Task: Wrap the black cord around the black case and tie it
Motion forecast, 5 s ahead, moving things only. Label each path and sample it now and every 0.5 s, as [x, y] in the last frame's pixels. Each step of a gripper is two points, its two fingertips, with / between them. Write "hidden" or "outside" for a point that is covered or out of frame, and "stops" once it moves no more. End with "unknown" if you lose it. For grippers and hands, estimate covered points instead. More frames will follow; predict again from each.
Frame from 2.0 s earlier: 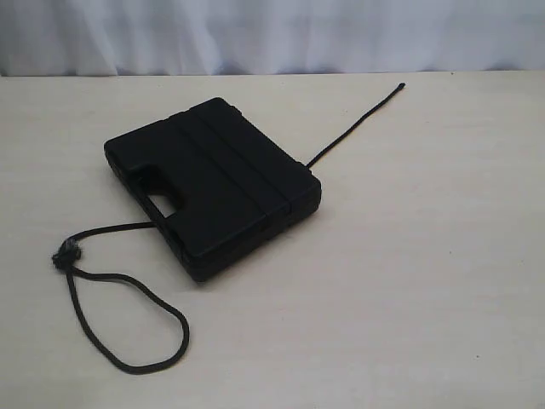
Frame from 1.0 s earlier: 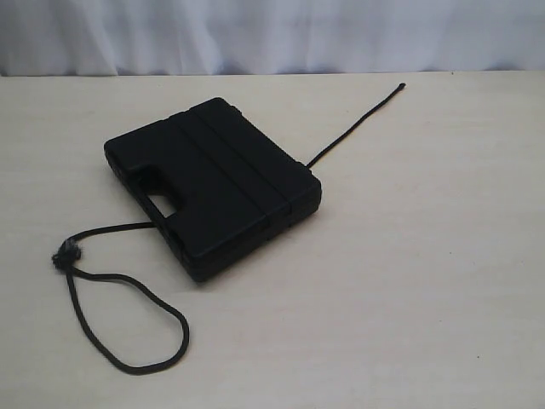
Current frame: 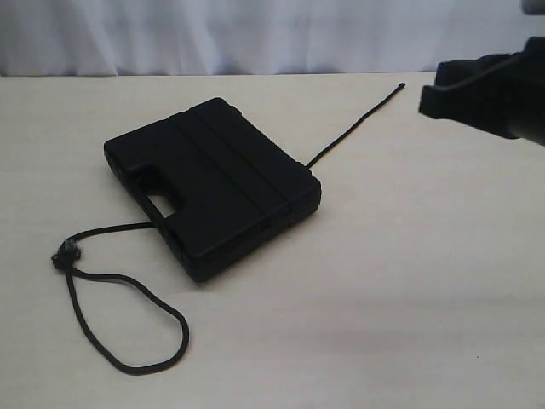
black plastic case: [213, 187] [213, 187] [213, 187] [214, 187] [216, 199] [220, 207] [227, 204] [234, 196] [237, 192] [239, 190] [243, 188]
black cord with loop: [162, 247] [162, 247] [162, 247] [162, 247] [164, 254] [168, 261] [172, 263] stops
robot's left gripper: outside outside [59, 186]/[67, 189] [125, 202]/[163, 194] [143, 196]/[157, 191] [151, 193]/[163, 189] [161, 183]/[174, 179] [166, 159]/[180, 154] [170, 153]/[184, 148] [174, 150]/[187, 146] [116, 112]/[149, 119]
robot's right gripper: [444, 70]/[448, 70] [425, 123]/[429, 122] [425, 125]/[429, 124] [420, 120]/[423, 119] [321, 169]/[344, 153] [260, 242]/[290, 174] [240, 305]/[253, 222] [227, 288]/[251, 214] [198, 281]/[226, 216] [196, 257]/[222, 204] [201, 251]/[230, 200]

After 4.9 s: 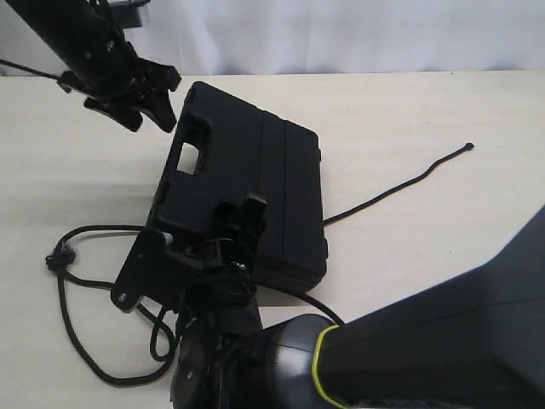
black plastic case: [242, 188] [249, 185] [256, 181] [261, 179] [261, 179] [261, 179] [265, 178] [273, 176] [279, 174] [288, 169] [290, 169]
black cord with loop: [175, 264] [176, 265] [177, 266] [177, 267] [177, 267] [178, 267] [194, 249] [218, 220] [233, 195] [233, 169] [238, 163]
robot's left gripper: [140, 127]/[173, 127] [65, 89]/[96, 108] [48, 63]/[76, 101] [61, 145]/[62, 190] [66, 245]/[25, 276] [88, 244]/[51, 268] [70, 243]/[68, 244] [47, 197]/[47, 200] [56, 198]/[57, 200] [63, 169]/[64, 171] [65, 171]/[66, 173]
robot's right gripper: [198, 253]/[225, 201] [219, 242]/[256, 195] [221, 237]/[261, 192] [222, 236]/[261, 192] [222, 236]/[261, 192] [222, 236]/[262, 192] [223, 236]/[263, 192] [248, 242]/[293, 202] [255, 238]/[301, 200] [269, 226]/[315, 192] [270, 228]/[316, 193]

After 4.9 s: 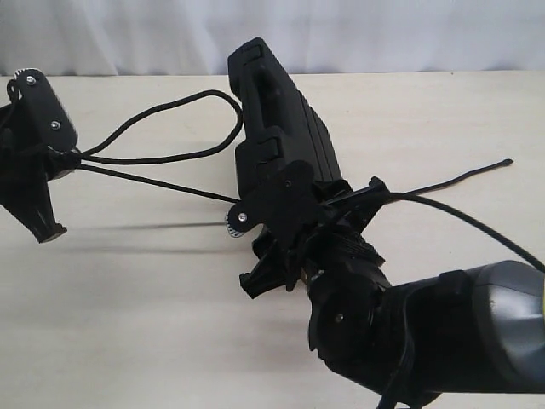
black plastic case: [290, 169] [290, 169] [288, 169] [287, 170] [286, 170] [276, 175] [275, 175] [275, 175] [275, 175] [273, 177] [270, 199]
black cord with loop: [234, 164] [251, 163] [273, 160] [295, 156] [318, 153] [318, 150] [318, 153] [318, 153] [318, 152] [317, 153] [317, 162]
robot's left gripper: [65, 170]/[66, 172] [91, 182]/[92, 184] [122, 189]/[123, 190] [162, 183]/[163, 185] [215, 163]/[215, 165] [220, 161]/[221, 163] [215, 159]/[216, 161] [215, 159]/[216, 161] [215, 159]/[216, 161] [206, 148]/[218, 169] [209, 124]/[221, 157]
robot's right gripper: [270, 228]/[316, 193] [269, 229]/[315, 193] [269, 229]/[315, 194] [268, 230]/[314, 195] [266, 234]/[315, 197] [260, 246]/[325, 205] [271, 145]/[354, 117] [344, 95]/[401, 95] [315, 110]/[361, 116] [333, 102]/[336, 103] [333, 100]/[336, 101]

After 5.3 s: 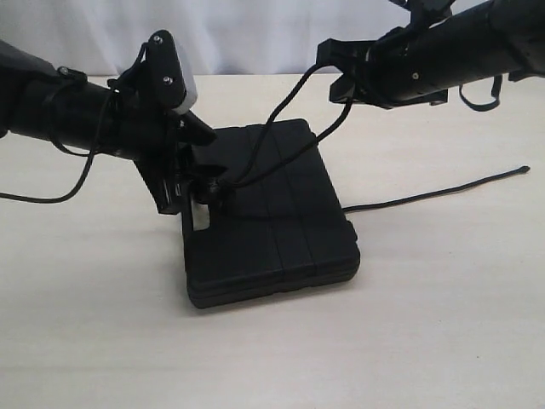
black cord with loop: [318, 168] [320, 166] [322, 164] [324, 163] [324, 163] [324, 163] [324, 163] [322, 162] [315, 161] [307, 160] [298, 161]
robot's left gripper: [215, 139]/[225, 172] [217, 195]/[221, 226] [239, 188]/[240, 194] [244, 174]/[246, 180] stops
robot's right gripper: [330, 96]/[333, 97] [329, 94]/[332, 95] [329, 94]/[332, 95] [366, 30]/[418, 45] [442, 153]/[494, 164] [434, 184]/[480, 200] [441, 182]/[476, 193] [438, 184]/[456, 191] [430, 162]/[434, 163] [396, 168]/[399, 168] [368, 189]/[370, 187]

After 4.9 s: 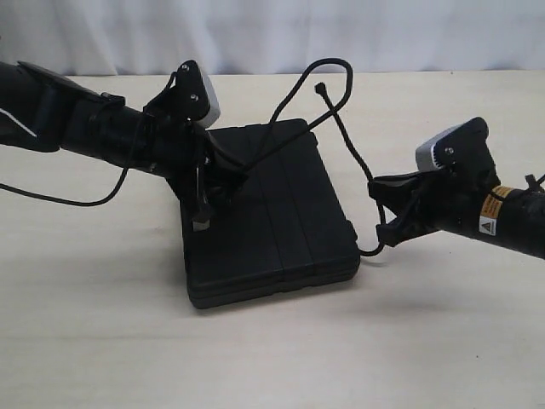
black cord with loop: [298, 162] [296, 158] [302, 175] [301, 181] [301, 181] [302, 181] [303, 181] [304, 181] [304, 181] [306, 182] [308, 186]
robot's left gripper: [243, 174]/[245, 179] [251, 179]/[252, 184] [253, 174]/[260, 197] [270, 108]/[292, 135] [302, 74]/[327, 77] [327, 86]/[331, 86] [336, 89]/[337, 89] [339, 89]/[352, 92] [345, 95]/[359, 97] [361, 83]/[362, 83] [357, 64]/[358, 65]
robot's right gripper: [370, 187]/[373, 186] [363, 165]/[366, 162] [356, 154]/[358, 152] [355, 152]/[358, 150] [355, 152]/[358, 150] [355, 152]/[358, 150] [355, 152]/[358, 150] [355, 152]/[358, 150] [355, 152]/[358, 150] [355, 154]/[358, 152] [373, 161]/[403, 142]

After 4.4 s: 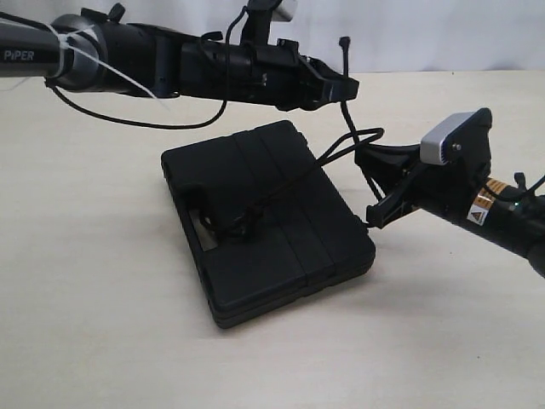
black plastic case: [267, 222] [267, 222] [267, 222] [267, 222] [267, 222] [267, 222] [267, 222] [267, 222] [267, 222] [260, 221] [215, 204]
black cord with loop: [306, 181] [307, 185] [309, 189] [310, 192] [308, 192] [308, 192] [308, 192] [308, 192] [307, 192] [305, 192] [278, 179]
robot's left gripper: [352, 87]/[360, 89] [360, 73]/[360, 73] [364, 54]/[365, 55] [370, 56]/[371, 56] [342, 72]/[362, 74] [141, 155]/[169, 164] [130, 207]/[160, 214] [157, 204]/[188, 200] [164, 219]/[194, 214] [170, 219]/[196, 214] [149, 186]/[162, 183]
robot's right gripper: [355, 154]/[358, 152] [363, 168]/[391, 150] [357, 134]/[386, 117] [348, 143]/[376, 128] [355, 141]/[358, 139] [355, 141]/[358, 139] [355, 140]/[358, 138] [354, 142]/[356, 140] [353, 142]/[356, 141] [353, 142]/[356, 141] [361, 121]/[364, 120]

